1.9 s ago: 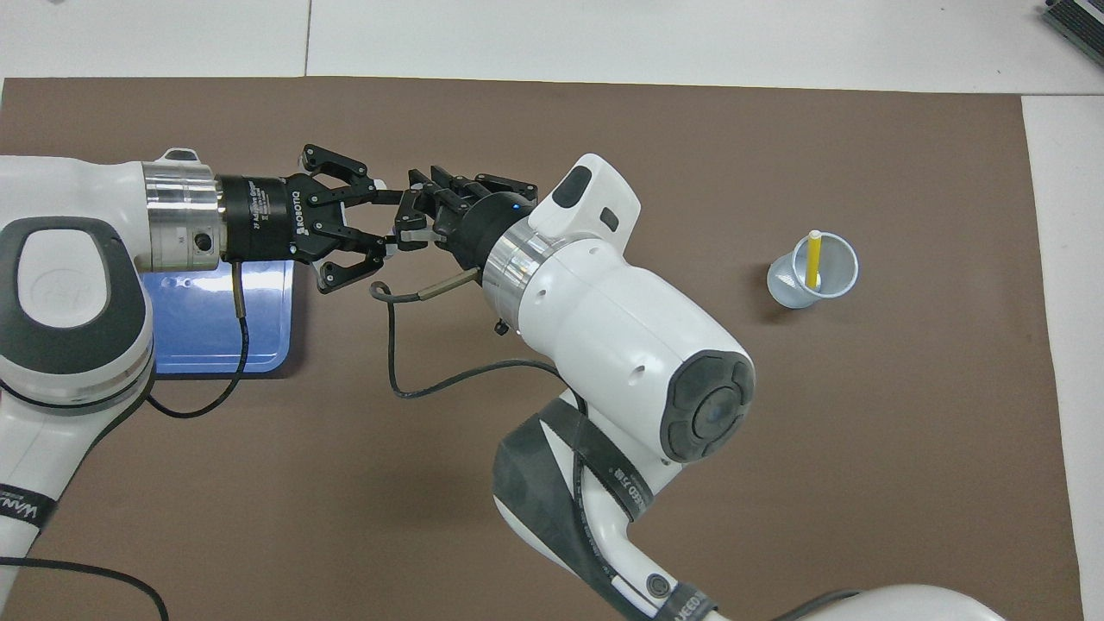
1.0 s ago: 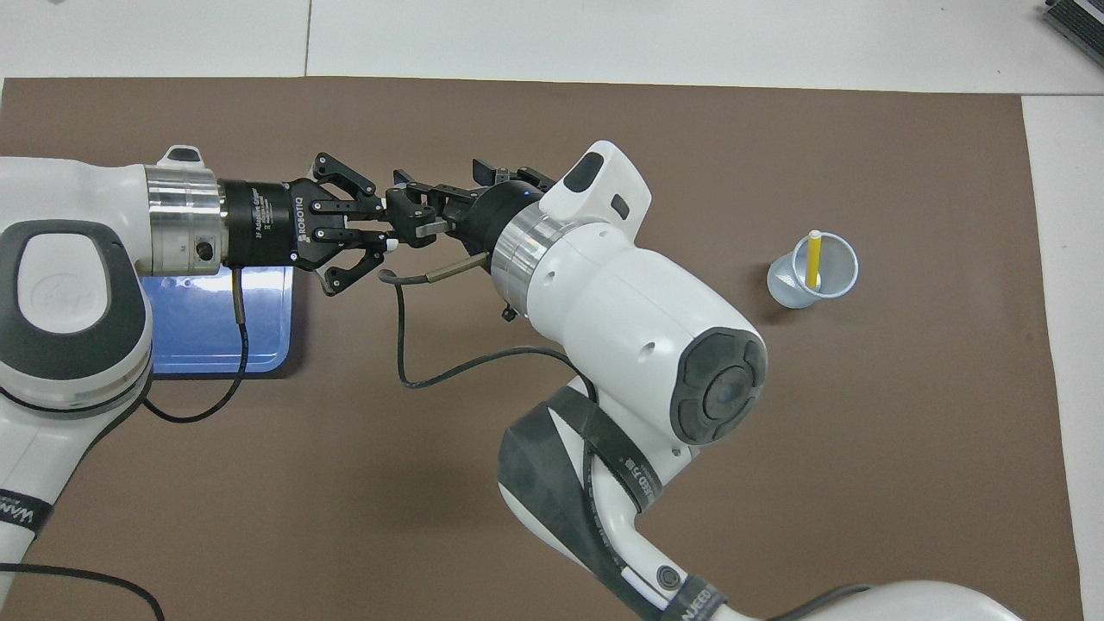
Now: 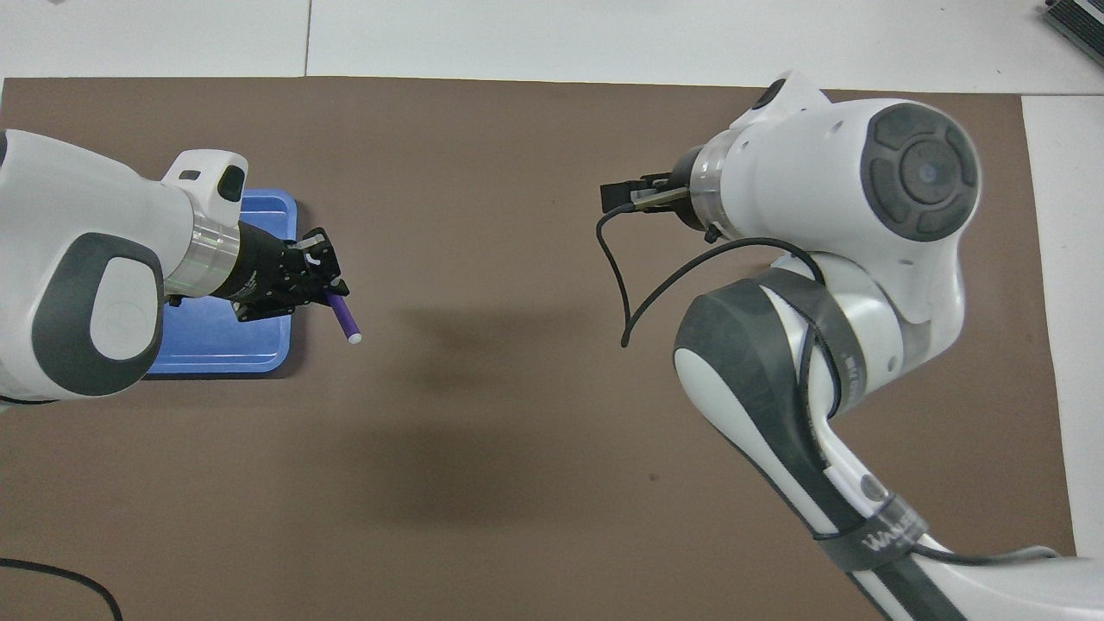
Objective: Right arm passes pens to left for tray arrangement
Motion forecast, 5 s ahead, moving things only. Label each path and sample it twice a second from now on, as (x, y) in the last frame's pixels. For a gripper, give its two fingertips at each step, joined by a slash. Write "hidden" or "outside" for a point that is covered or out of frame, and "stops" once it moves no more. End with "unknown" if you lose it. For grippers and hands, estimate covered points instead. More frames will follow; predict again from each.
purple pen: (333, 300) (291, 289) (240, 279) (194, 280) (183, 285) stops
yellow pen: hidden (812, 266) (812, 266) (812, 266) (812, 266) (812, 266) (812, 266) (812, 266) (816, 264) (826, 252) (848, 255)
robot's left gripper: (341, 286)/(331, 295) (306, 287)/(293, 290) (250, 270)/(237, 269) (199, 277)/(187, 277) (191, 279)/(179, 279) (195, 278)/(184, 278) (197, 278)/(186, 278) (197, 282)/(186, 281) (196, 283)/(185, 283) (205, 283)/(160, 283) (209, 282)/(149, 281)
robot's right gripper: (695, 188)/(619, 196) (813, 208)/(738, 216) (848, 232)/(790, 246) (841, 229)/(796, 244) (833, 224)/(797, 241) (832, 232)/(802, 246) (824, 239)/(804, 250) (820, 242)/(808, 248) (822, 240)/(811, 245) (838, 221)/(826, 227) (856, 227)/(843, 235)

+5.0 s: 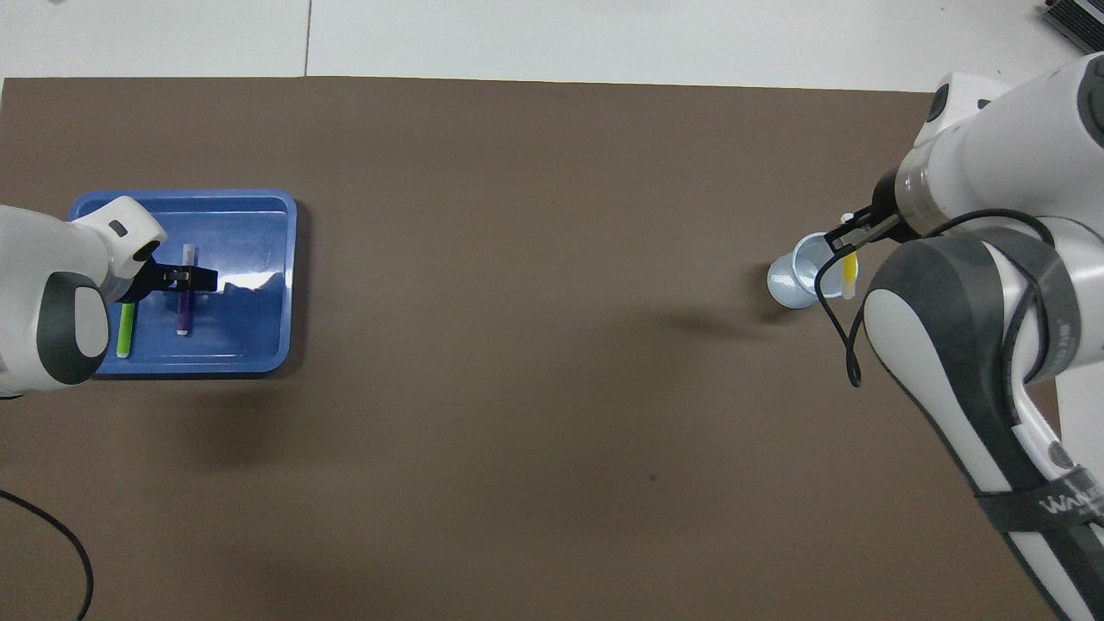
yellow pen: (849, 255) (807, 262) (760, 267) (694, 263) (561, 260) (483, 244) (437, 224) (410, 225) (376, 231) (368, 223) (360, 220)
robot's left gripper: (209, 282)/(149, 281) (207, 281)/(146, 281) (176, 255)/(108, 249) (174, 261)/(103, 253) (189, 268)/(126, 292) (252, 266)/(213, 331) (259, 222)/(242, 302) (276, 178)/(275, 263) (323, 165)/(327, 250) (347, 188)/(350, 238) (360, 210)/(360, 230)
robot's right gripper: (856, 227)/(843, 235) (834, 226)/(820, 234) (768, 238)/(753, 243) (705, 232)/(690, 233) (567, 243)/(552, 239) (509, 230)/(494, 225) (448, 216)/(431, 214) (411, 219)/(393, 219) (384, 227)/(365, 227) (388, 220)/(370, 219) (389, 214)/(370, 214)

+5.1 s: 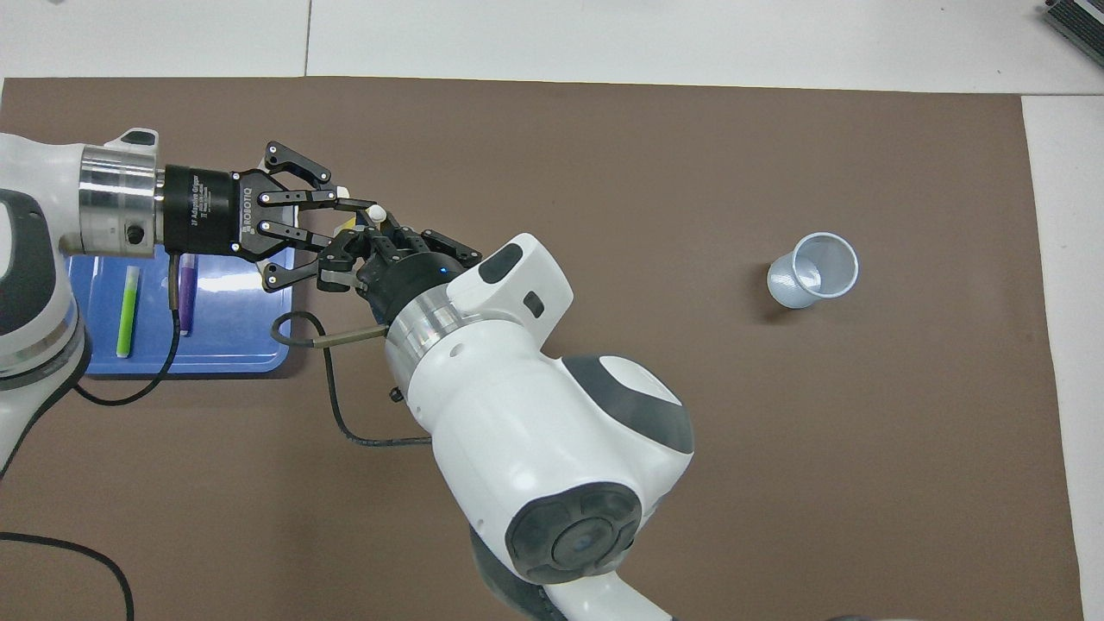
yellow pen: (357, 221) (350, 225) (350, 223) (349, 219) (347, 217) (327, 266) (300, 320) (269, 294) (263, 283) (251, 281) (238, 287)
robot's left gripper: (369, 207)/(370, 240) (370, 199)/(371, 248) (361, 205)/(361, 243) (362, 219)/(363, 235) (359, 219)/(359, 235) (346, 259)/(342, 274) (316, 300)/(304, 307) (285, 283)/(273, 283) (276, 266)/(263, 264) (256, 263)/(244, 261) (256, 281)/(245, 279)
robot's right gripper: (380, 218)/(361, 218) (373, 223)/(354, 223) (372, 219)/(353, 219) (372, 213)/(353, 212) (385, 215)/(341, 214) (436, 205)/(340, 193) (567, 198)/(480, 197) (754, 204)/(670, 204) (867, 229)/(780, 234) (922, 228)/(832, 243) (927, 228)/(837, 243)

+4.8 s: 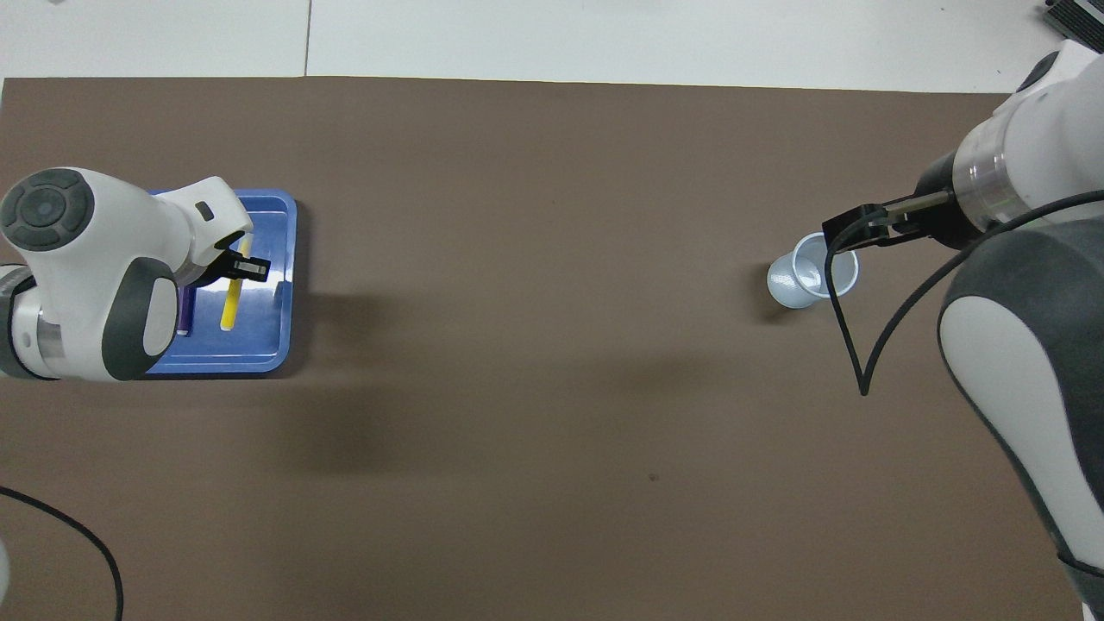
yellow pen: (236, 281) (239, 294) (244, 299) stops
robot's left gripper: (251, 270)/(239, 267) (253, 284)/(241, 283) (257, 289)/(245, 288) (261, 289)/(249, 288) (268, 289)/(241, 287) (269, 288)/(238, 286) (263, 276)/(220, 274) (255, 248)/(191, 244) (224, 229)/(152, 225) (191, 222)/(105, 217) (176, 251)/(80, 244)
robot's right gripper: (926, 227)/(836, 243) (959, 225)/(868, 236) (990, 227)/(900, 229) (1004, 234)/(912, 236) stops

